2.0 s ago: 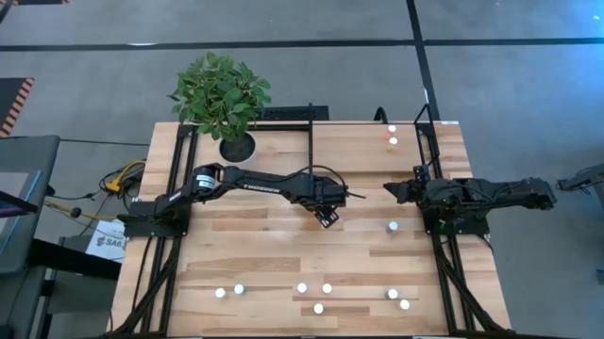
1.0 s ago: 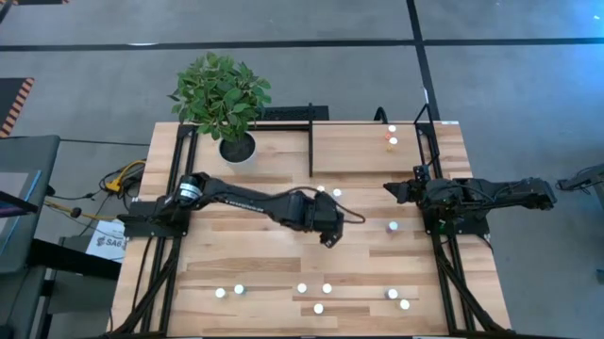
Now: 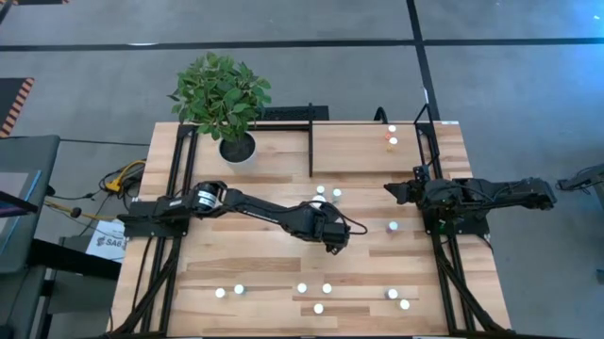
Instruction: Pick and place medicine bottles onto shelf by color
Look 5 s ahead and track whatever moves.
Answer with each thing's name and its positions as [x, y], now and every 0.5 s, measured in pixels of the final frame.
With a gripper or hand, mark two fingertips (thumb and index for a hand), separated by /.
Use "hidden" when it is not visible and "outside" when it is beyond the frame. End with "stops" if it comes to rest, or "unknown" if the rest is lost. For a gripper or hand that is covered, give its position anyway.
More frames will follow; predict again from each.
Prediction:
robot's left gripper: [321, 218]/[334, 231] [323, 221]/[330, 228] [330, 224]/[334, 228] [333, 210]/[336, 213] [332, 207]/[335, 210] [329, 205]/[336, 211] [332, 207]/[341, 214] [319, 193]/[327, 202] [258, 168]/[269, 177] [241, 176]/[249, 181] [258, 162]/[263, 169]

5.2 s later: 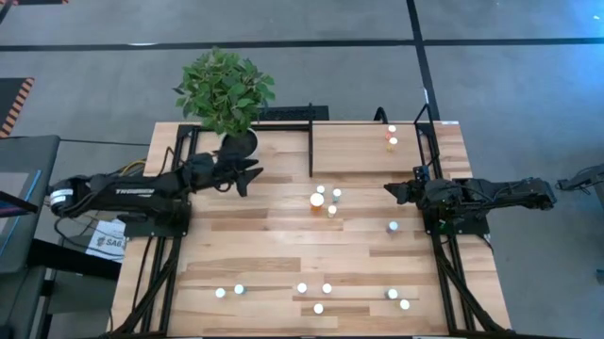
robot's left gripper: [259, 160]/[263, 167] [246, 155]/[251, 162] [227, 156]/[234, 163] [226, 161]/[231, 167] stops
robot's right gripper: [383, 185]/[387, 184] [383, 185]/[387, 184] [383, 185]/[387, 184] [383, 185]/[387, 184] [383, 185]/[387, 184] [383, 185]/[387, 184] [383, 184]/[387, 182] [383, 183]/[388, 182] [378, 171]/[381, 170] [364, 173]/[371, 175] [354, 180]/[364, 184]

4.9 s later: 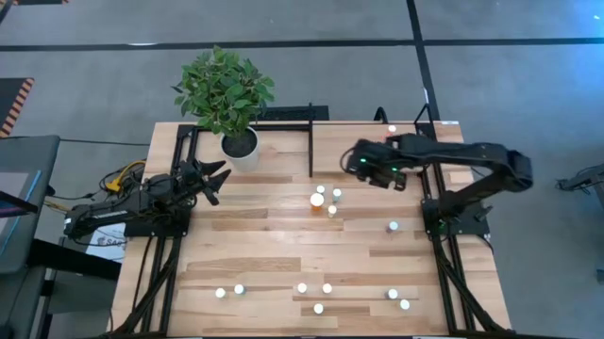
small green medicine bottle: [336, 196] [336, 196] [336, 196] [336, 196] [336, 196] [338, 196] [342, 191] [358, 172] [366, 157] [375, 142] [377, 138]
robot's right gripper: [358, 179]/[368, 183] [341, 185]/[351, 189] [332, 185]/[348, 192] [329, 190]/[345, 197] [331, 191]/[343, 196] [334, 193]/[341, 196] [339, 187]/[346, 191] [356, 169]/[362, 174] [366, 151]/[369, 158] [375, 137]/[377, 144] [372, 132]/[373, 139]

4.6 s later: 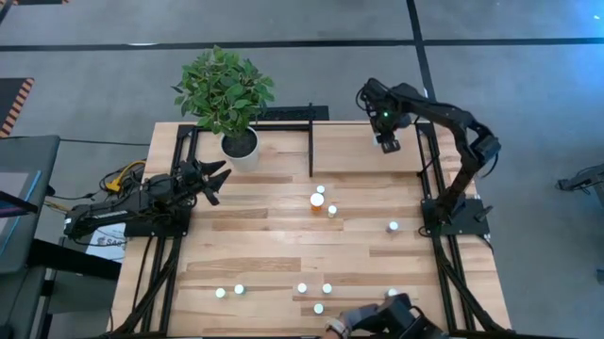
gloved human hand: [379, 331]/[389, 310] [380, 324]/[389, 304] [381, 318]/[389, 299] [381, 314]/[389, 295] [381, 313]/[389, 294] [381, 313]/[390, 294] [380, 315]/[390, 296] outside outside outside outside
robot's right gripper: [375, 134]/[378, 142] [370, 131]/[372, 139] [372, 129]/[374, 136] [374, 128]/[376, 135] [375, 129]/[377, 136] [374, 127]/[378, 139] [376, 122]/[382, 135] [370, 124]/[383, 133] [353, 141]/[368, 147] [338, 169]/[354, 171] [328, 196]/[345, 193]

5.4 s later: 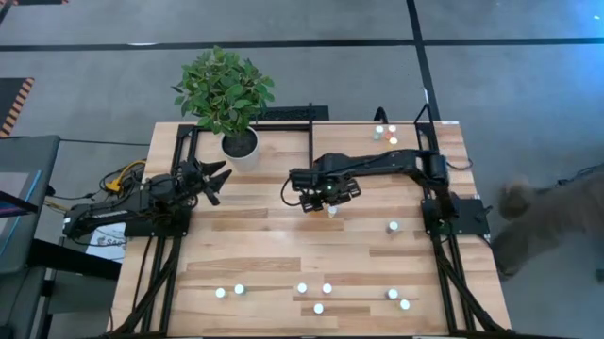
small yellow medicine bottle: [331, 212] [331, 212] [330, 211] [330, 211] [339, 193] [344, 169] [342, 147] [342, 134] stops
gloved human hand: outside outside outside outside outside outside outside [330, 337]/[336, 323] [333, 333]/[339, 316] [336, 329]/[343, 310] [340, 325]/[347, 305]
robot's right gripper: [323, 208]/[339, 203] [326, 215]/[341, 210] [323, 214]/[336, 209] [323, 213]/[331, 210] [335, 196]/[344, 195] [349, 159]/[357, 161] [346, 134]/[353, 137] [334, 130]/[340, 136] [335, 125]/[340, 133] [338, 127]/[342, 135] [342, 126]/[346, 134]

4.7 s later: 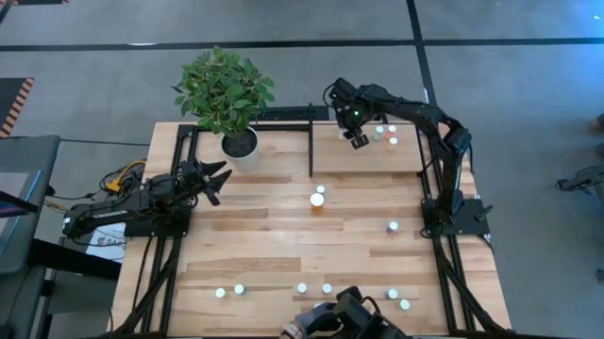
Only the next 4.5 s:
robot's right gripper: [339, 128]/[343, 136] [343, 126]/[347, 134] [347, 127]/[351, 135] [346, 126]/[352, 136] [346, 119]/[355, 129] [348, 123]/[361, 128] [343, 137]/[357, 139] [331, 157]/[345, 161] [321, 183]/[335, 190] [343, 194]/[357, 203]

